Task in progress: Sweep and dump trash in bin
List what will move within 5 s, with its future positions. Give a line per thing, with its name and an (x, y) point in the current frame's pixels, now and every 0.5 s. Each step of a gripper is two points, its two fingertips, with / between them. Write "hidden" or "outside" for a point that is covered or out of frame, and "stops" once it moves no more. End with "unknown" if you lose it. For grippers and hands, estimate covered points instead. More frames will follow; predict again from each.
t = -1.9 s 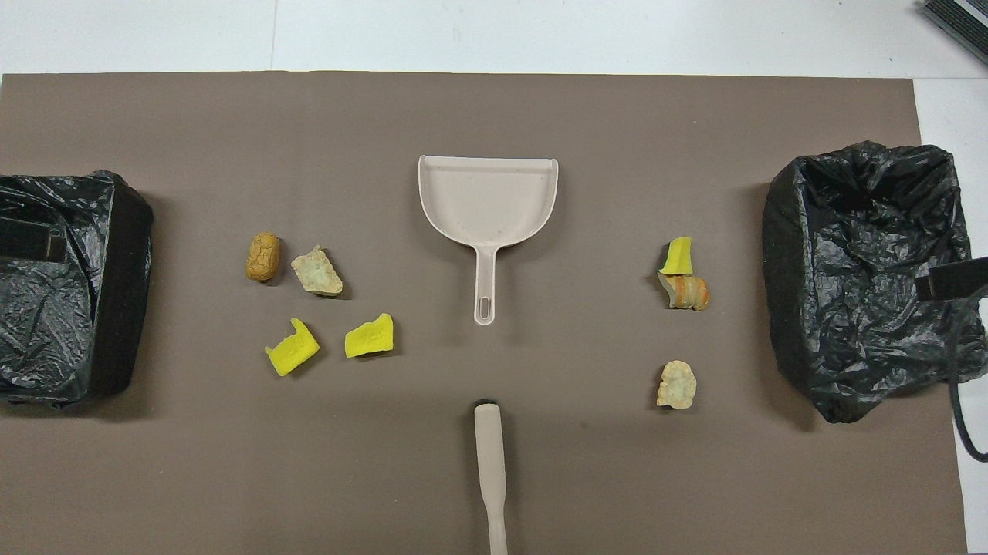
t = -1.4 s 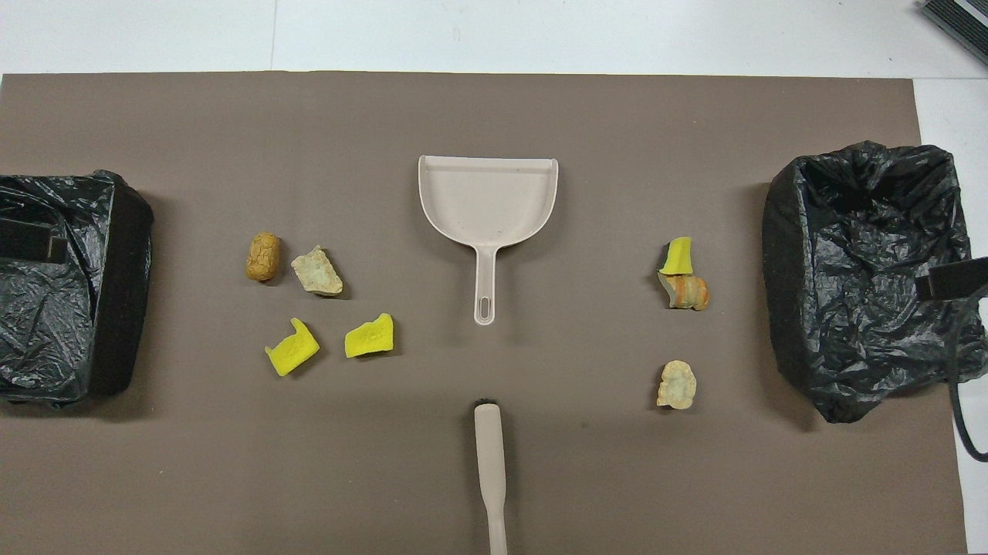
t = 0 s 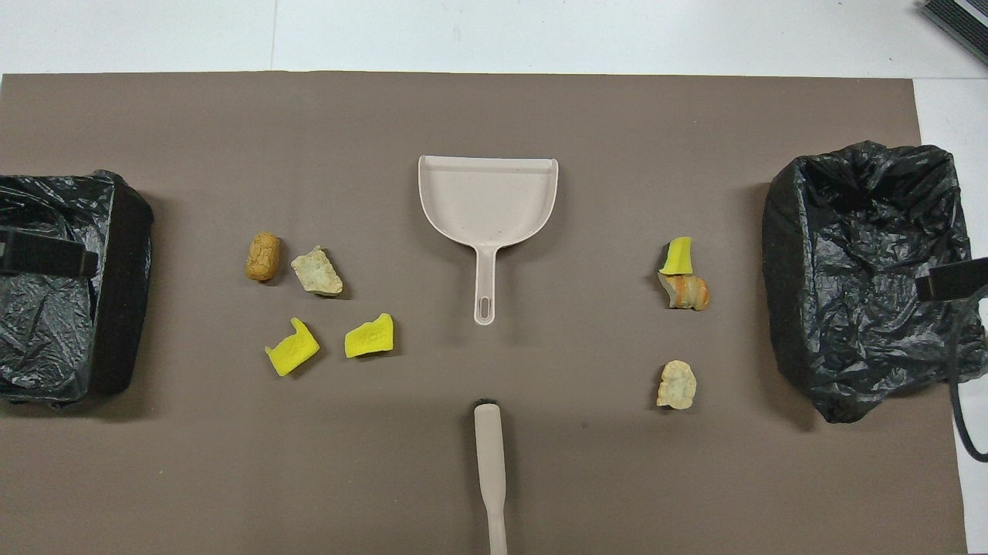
beige dustpan: (488, 213) (488, 213) (488, 213) (488, 213) (488, 213) (488, 213) (488, 213) (488, 213) (489, 214) (511, 202) (525, 223)
beige hand brush: (492, 481) (492, 481) (492, 481) (492, 481) (492, 481) (492, 481) (492, 481) (491, 480) (475, 467) (402, 405) (317, 371)
robot's left gripper: (85, 264)/outside (229, 346)/(139, 327) (404, 437)/(326, 428) (467, 481)/(395, 480) (524, 524)/(461, 524) (527, 549)/(466, 549) (519, 553)/(470, 553) (504, 553)/(481, 553) (489, 533)/(472, 533) (417, 462)/(400, 465) (337, 414)/(320, 418)
robot's right gripper: outside/(927, 289) outside/(900, 318) (904, 281)/(822, 293) (728, 244)/(658, 251) (589, 251)/(524, 254) (546, 252)/(484, 251) (515, 266)/(458, 264) (519, 280)/(464, 275) (504, 284)/(480, 282) (523, 274)/(503, 274) (608, 282)/(590, 294)

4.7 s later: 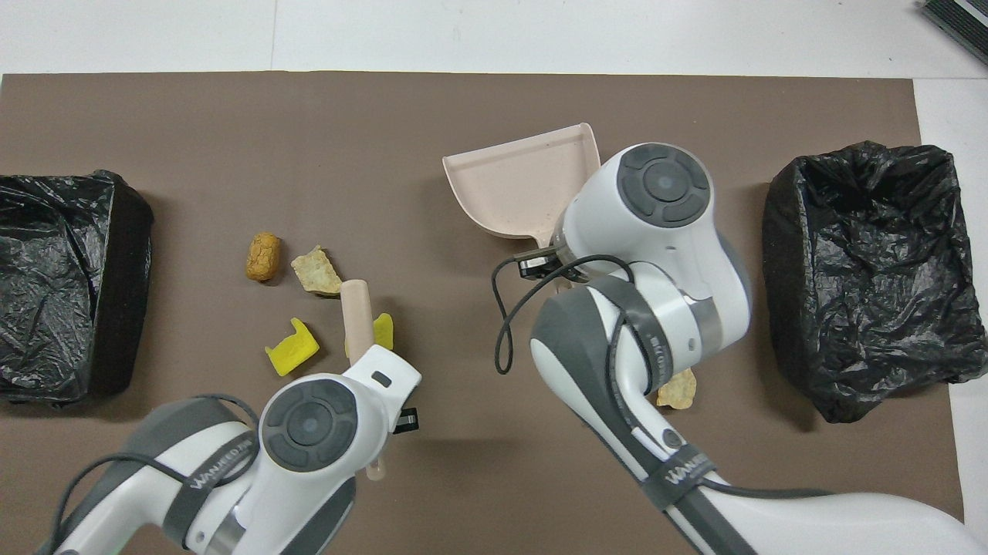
beige dustpan: (528, 193) (522, 245) (515, 277) (502, 311) (497, 319) (491, 316) (484, 311) (482, 307) (490, 313) (495, 320) (492, 325)
beige hand brush: (364, 373) (283, 370) (245, 371) (264, 382) (283, 384) (358, 387) (405, 373) (344, 334) (255, 293) (215, 276) (276, 307)
notched yellow sponge piece: (292, 348) (292, 348) (292, 348) (303, 346) (318, 344) (399, 351) (473, 350) (473, 341) (481, 347) (487, 354) (485, 359)
yellow sponge piece: (369, 336) (369, 336) (369, 336) (369, 336) (373, 336) (434, 328) (495, 317) (499, 313) (507, 317) (513, 323) (510, 326)
brown oval nugget: (264, 256) (264, 256) (264, 256) (264, 256) (264, 256) (264, 256) (264, 256) (264, 256) (264, 256) (275, 260) (316, 274)
angular bread chunk: (316, 273) (316, 273) (316, 273) (316, 273) (316, 273) (316, 273) (316, 273) (316, 273) (316, 273) (323, 274) (351, 285)
robot's left gripper: (382, 426)/(365, 430) (308, 416)/(290, 423) (263, 429)/(246, 437) (283, 433)/(266, 439) (323, 434)/(306, 434) (407, 452)/(391, 449) (428, 426)/(411, 425) (329, 364)/(312, 364) (211, 307)/(193, 306) (202, 329)/(185, 327) (278, 362)/(262, 359)
robot's right gripper: (565, 268)/(545, 272) (611, 297)/(597, 312) (600, 325)/(593, 345) (589, 328)/(585, 349) (580, 319)/(576, 339) (567, 318)/(563, 337) (566, 315)/(563, 334) (568, 307)/(564, 327) (583, 312)/(579, 331) stops

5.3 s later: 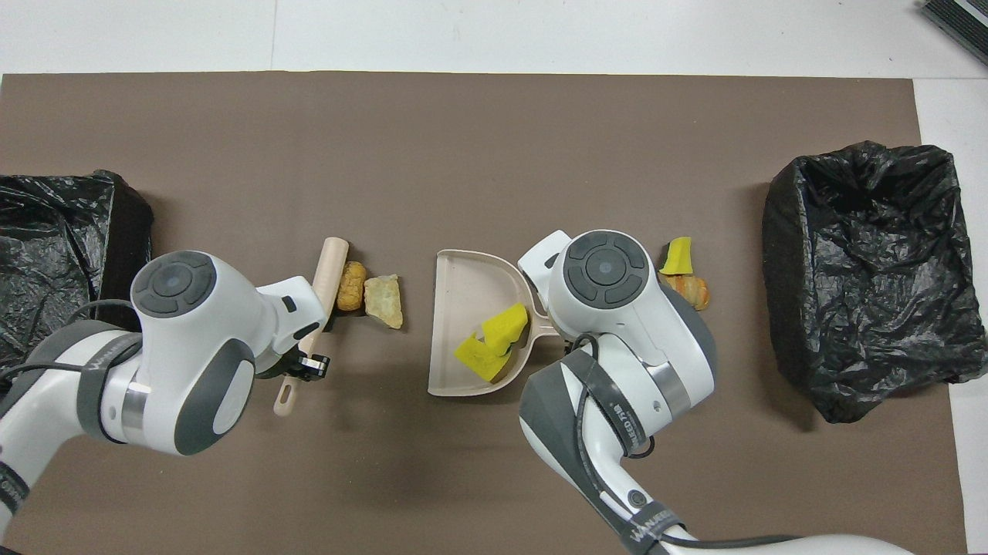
beige dustpan: (488, 324) (486, 324) (499, 314) (511, 305) (566, 285) (645, 276) (700, 276) (865, 287) (951, 299) (979, 305) hidden
beige hand brush: (313, 321) (375, 341) (425, 354) (406, 348) (415, 380) (477, 441) (488, 463) (490, 479) stops
notched yellow sponge piece: (480, 358) (479, 356) (487, 345) (504, 336) (571, 317) (649, 310) (704, 310) (859, 319) (916, 330) (892, 336) (885, 336)
yellow sponge piece: (505, 325) (503, 325) (521, 322) (537, 312) (600, 287) (678, 277) (734, 279) (897, 290) (976, 307) (942, 306) (870, 288)
brown oval nugget: (352, 285) (414, 306) (479, 325) (493, 315) (550, 297) (622, 290) (677, 293) (836, 300) (912, 307) (914, 299) (898, 287)
angular bread chunk: (383, 301) (442, 323) (504, 345) (521, 335) (584, 313) (658, 303) (711, 304) (873, 313) (955, 323) (955, 327) (928, 322)
robot's left gripper: (333, 380)/(317, 377) (421, 409)/(406, 405) (426, 403)/(410, 403) (408, 402)/(391, 404) (435, 431)/(419, 434) (499, 516)/(482, 518) (505, 551)/(489, 553) (508, 542)/(489, 545) (505, 477)/(443, 483) (422, 375)/(349, 372) (255, 279)/(164, 267)
robot's right gripper: (572, 317)/(571, 336) (571, 318)/(570, 337) (582, 309)/(580, 328) (600, 293)/(599, 312) (669, 262)/(670, 283) (772, 253)/(776, 276) (897, 258)/(902, 280) outside outside outside outside

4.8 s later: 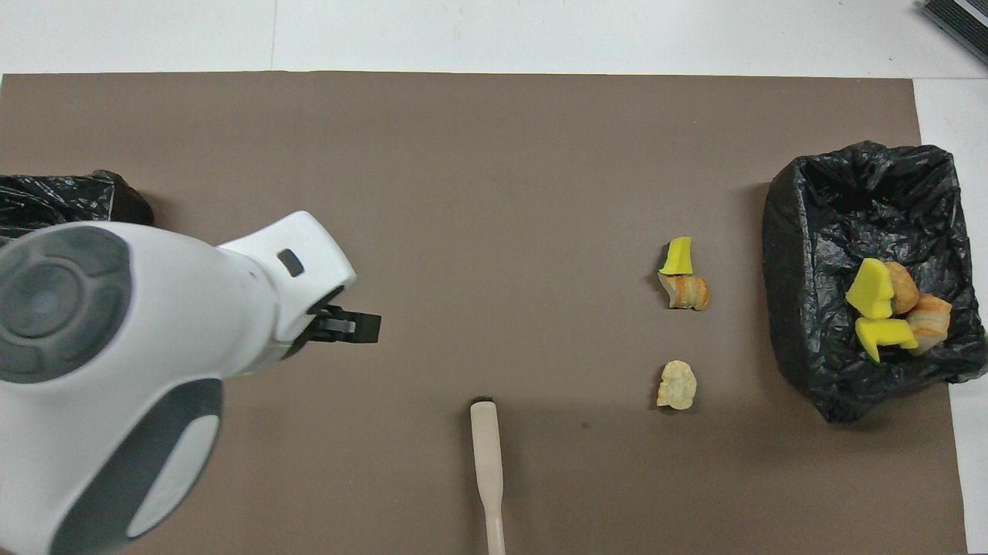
beige dustpan: hidden (960, 282) (832, 242) (669, 223) (590, 216) (514, 223) (500, 220) stops
robot's left gripper: (349, 318)/(268, 308) (161, 267)/(59, 252) (132, 259)/(31, 238) (122, 262)/(19, 240) (112, 269)/(8, 248) (112, 269)/(7, 248) (110, 271)/(5, 249) (137, 246)/(37, 225) (331, 230)/(253, 208) (475, 264)/(409, 249) (513, 272)/(453, 262)
robot's right gripper: outside outside (933, 260)/(924, 283) (750, 288)/(731, 301) (620, 290)/(599, 293) (523, 291)/(504, 289) (529, 295)/(483, 290) (540, 366)/(475, 369) (530, 474)/(465, 484) (534, 529)/(471, 541) (516, 543)/(469, 552)

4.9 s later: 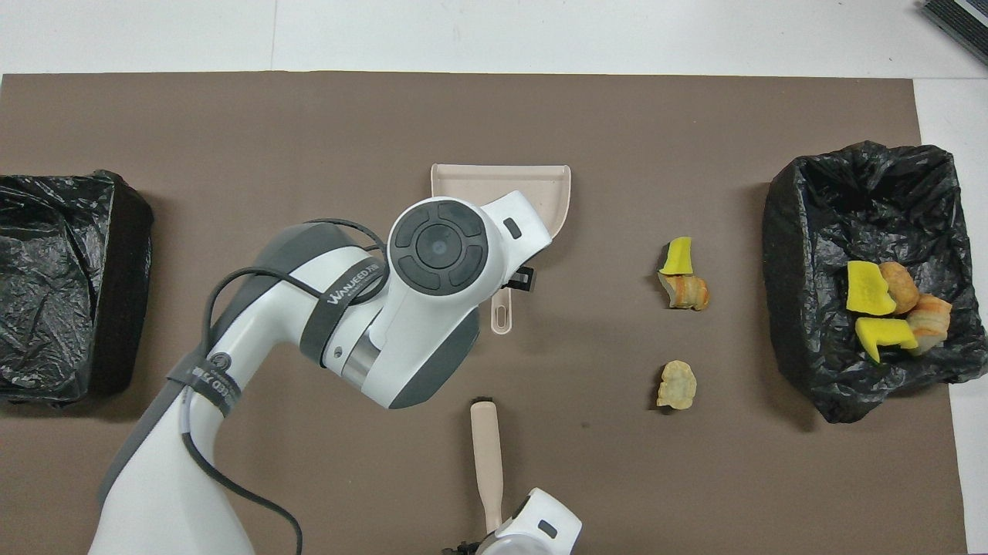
beige dustpan: (500, 220) (500, 220) (500, 220) (500, 212) (495, 202) (477, 224) (462, 263) (459, 281) (468, 296) (471, 309) (471, 313)
beige hand brush: (489, 479) (489, 479) (488, 479) (525, 465) (585, 442) (656, 449) (684, 431) (668, 406) (641, 366) (649, 314) (688, 294)
pale croissant piece: (676, 385) (676, 385) (676, 385) (676, 385) (676, 385) (680, 385) (665, 374) (647, 359) (619, 326) (591, 298) (569, 291)
robot's left gripper: (512, 272)/(451, 261) (525, 281)/(469, 274) (513, 280)/(481, 276) (505, 277)/(487, 275) (458, 270)/(440, 261) (420, 280)/(405, 266) (390, 300)/(381, 282) (395, 325)/(388, 307) (393, 328)/(390, 308) stops
robot's right gripper: (520, 541)/(467, 551) (506, 542)/(480, 547) (501, 537)/(484, 540) (534, 517)/(517, 517) (611, 485)/(594, 481) (688, 489)/(671, 481) (690, 480)/(673, 472) (635, 415)/(619, 408) (584, 376)/(568, 373) (638, 353)/(620, 352) (737, 339)/(719, 339)

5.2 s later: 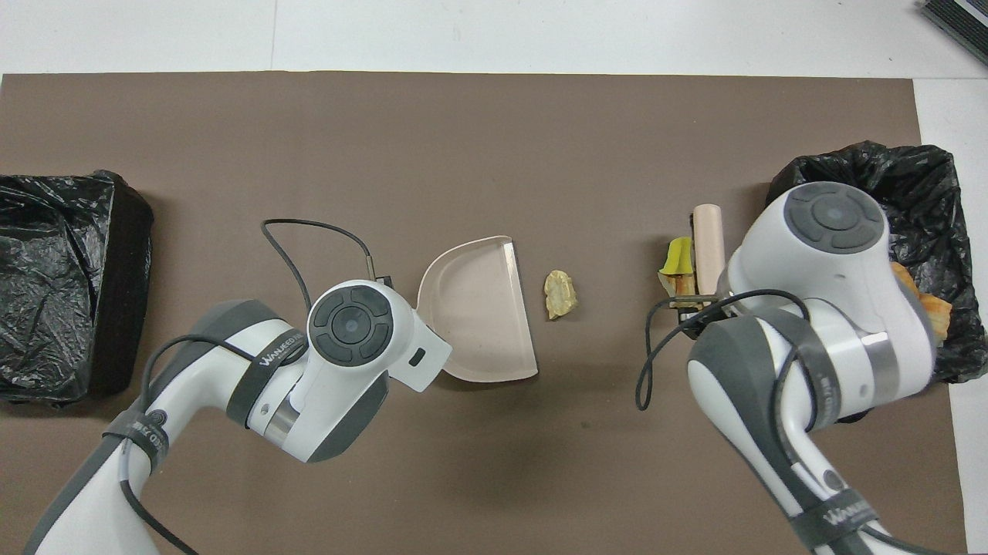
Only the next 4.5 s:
beige dustpan: (471, 313) (469, 313) (467, 313) (461, 312) (421, 305) (289, 294) (106, 282) (12, 278) (2, 333) hidden
beige hand brush: (712, 294) (704, 321) (632, 323) (524, 336) (568, 325) (556, 348) (501, 418) (488, 449) stops
small yellow sponge wedge: (678, 257) (664, 256) (587, 263) (467, 283) (430, 276) (304, 261) (156, 248) hidden hidden hidden
striped croissant piece: (685, 291) (667, 290) (593, 299) (476, 324) (439, 317) (313, 308) (126, 296) (5, 285) hidden (38, 278)
pale croissant piece: (560, 293) (568, 293) (545, 302) (448, 336) (406, 328) (276, 318) (125, 311) hidden hidden hidden
robot's left gripper: (393, 334)/(391, 315) (392, 336)/(389, 317) (390, 339)/(387, 320) (389, 339)/(385, 320) (334, 322)/(332, 302) (143, 309)/(142, 286) outside outside outside outside
robot's right gripper: (762, 346)/(745, 346) (712, 355)/(696, 357) (598, 367)/(584, 371) (532, 382)/(517, 386) (596, 372)/(579, 376) (567, 410)/(548, 411) (502, 477)/(485, 479) (505, 493)/(485, 495) (540, 469)/(473, 471) (623, 398)/(546, 409)

